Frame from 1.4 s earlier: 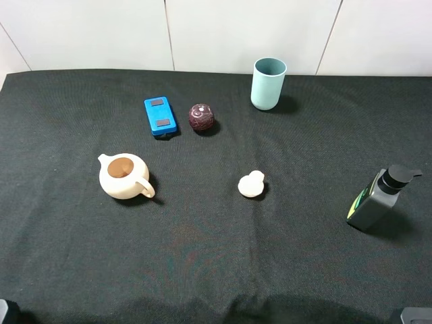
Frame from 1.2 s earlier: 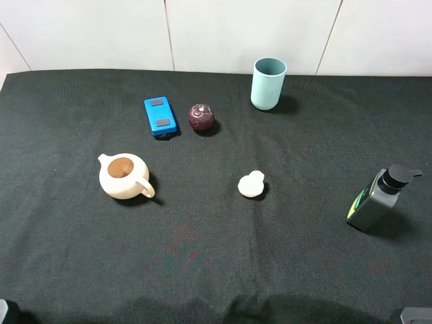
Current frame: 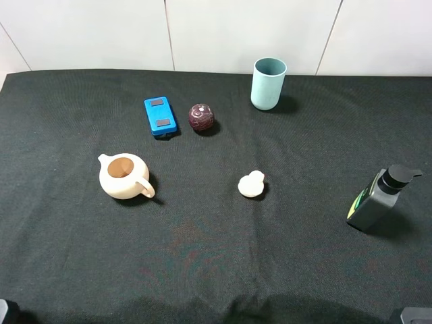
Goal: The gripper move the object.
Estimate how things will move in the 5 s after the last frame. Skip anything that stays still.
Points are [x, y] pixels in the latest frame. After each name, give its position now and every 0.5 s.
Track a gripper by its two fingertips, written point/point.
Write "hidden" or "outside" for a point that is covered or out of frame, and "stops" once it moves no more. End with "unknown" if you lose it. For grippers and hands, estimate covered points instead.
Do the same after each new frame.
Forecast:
black robot gripper: outside outside outside [22, 183]/[25, 185] [60, 174]/[63, 176] [93, 173]/[96, 176] [118, 176]/[121, 179] [137, 179]/[141, 182] [142, 180]/[154, 186] [140, 185]/[157, 193] [138, 191]/[157, 200]

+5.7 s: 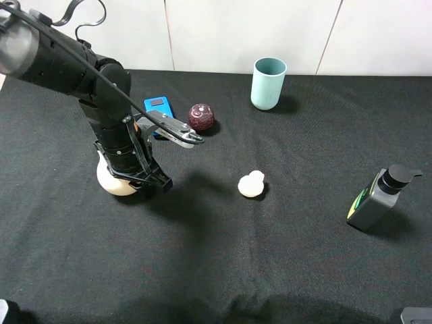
cream ceramic teapot: [122, 173] [123, 170] [123, 167] [132, 136] [140, 99] [169, 70] [223, 66] [256, 72] [278, 74] [290, 85] [295, 94]
black robot gripper: [144, 193]/[149, 196] [144, 190]/[149, 193] [145, 188]/[150, 190] [157, 159]/[162, 162] [168, 122]/[173, 124] [198, 96]/[202, 98] [248, 93]/[253, 96] [282, 98]/[287, 101] [302, 99]/[308, 101] [312, 105]/[317, 107] [314, 112]/[319, 115]

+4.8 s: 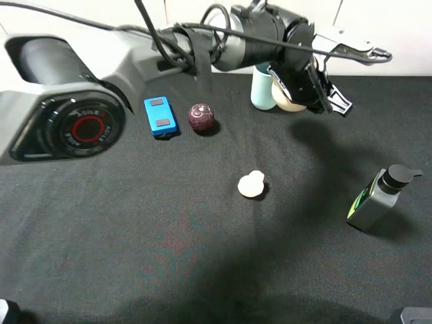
cream ceramic teapot: [294, 90] [297, 99] [301, 103] [301, 105] [300, 111] [303, 114] [305, 116] [308, 119] stops
black robot gripper: [313, 109]/[318, 112] [315, 116]/[320, 119] [317, 121]/[322, 123] [315, 120]/[324, 124] [309, 117]/[327, 126] [304, 113]/[330, 126] [300, 110]/[332, 125] [296, 106]/[335, 123] [283, 94]/[325, 113] [266, 77]/[310, 98] [251, 54]/[301, 78]

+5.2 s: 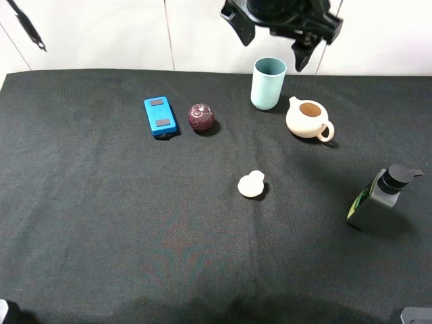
black robot gripper: [246, 45]/[299, 71] [233, 27]/[291, 53] [189, 54]/[225, 70] [146, 80]/[159, 87] [74, 105]/[78, 109] outside outside outside outside outside outside

